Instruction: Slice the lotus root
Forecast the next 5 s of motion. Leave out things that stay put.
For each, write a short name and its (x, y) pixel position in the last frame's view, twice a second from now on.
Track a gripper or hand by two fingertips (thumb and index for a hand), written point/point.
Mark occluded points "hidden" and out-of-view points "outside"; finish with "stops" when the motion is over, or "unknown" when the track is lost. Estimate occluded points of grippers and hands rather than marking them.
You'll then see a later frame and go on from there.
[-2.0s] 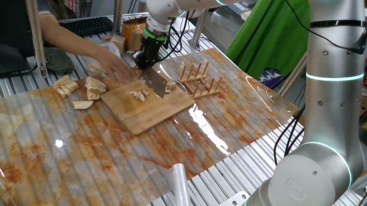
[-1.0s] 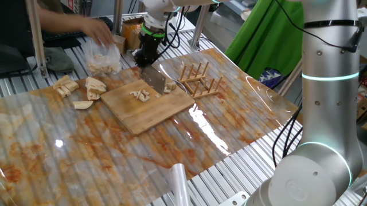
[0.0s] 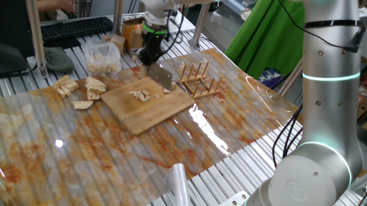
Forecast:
steel cleaver: (157, 74) (175, 67) (184, 70) (193, 73) (197, 74) (197, 74) (196, 74) (195, 74) (194, 75) (196, 74) (206, 71)
human hand: (67, 12)/(73, 10) outside outside (72, 12)/(79, 13) (72, 12)/(79, 13) (76, 15)/(83, 14) stops
gripper: (147, 70)/(147, 70) (163, 66)/(163, 66) (176, 68)/(176, 67) (184, 70)/(184, 70) (185, 70)/(186, 70) (185, 70)/(186, 70) (185, 70)/(185, 70) (185, 70)/(185, 70) (185, 70)/(185, 70) (185, 70)/(185, 70) (195, 67)/(196, 67)

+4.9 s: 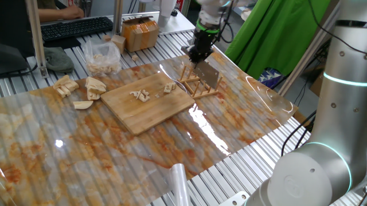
steel cleaver: (205, 72) (208, 72) (209, 73) (210, 72) (209, 73) (210, 72) (210, 72) (208, 70) (200, 65) (198, 66) (196, 67)
gripper: (194, 67)/(194, 67) (197, 67)/(197, 67) (197, 67)/(197, 67) (198, 67)/(198, 67) (198, 67)/(198, 67) (197, 67)/(197, 67) (197, 67)/(197, 67) (196, 64)/(196, 64) (189, 60)/(189, 60) (187, 61)/(187, 61) (184, 62)/(184, 62)

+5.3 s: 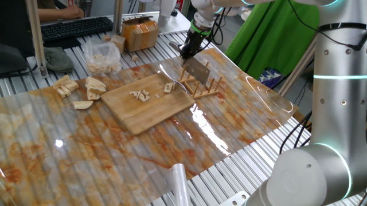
steel cleaver: (194, 68) (195, 69) (193, 72) (193, 74) stops
human hand: (76, 16)/(84, 14) (76, 16)/(84, 14) (76, 16)/(84, 14) (76, 16)/(84, 14) (76, 16)/(84, 14) (76, 16)/(84, 14) (76, 16)/(84, 14) (76, 16)/(84, 14) (76, 16)/(84, 14) (78, 16)/(86, 15) (88, 21)/(93, 19)
gripper: (183, 62)/(183, 62) (182, 64)/(182, 64) (181, 67)/(181, 67) (181, 68)/(181, 68) (181, 69)/(181, 69) (180, 69)/(182, 69) (182, 66)/(185, 65) (184, 61)/(188, 61) (182, 59)/(185, 58) (179, 71)/(182, 70) (174, 74)/(177, 73)

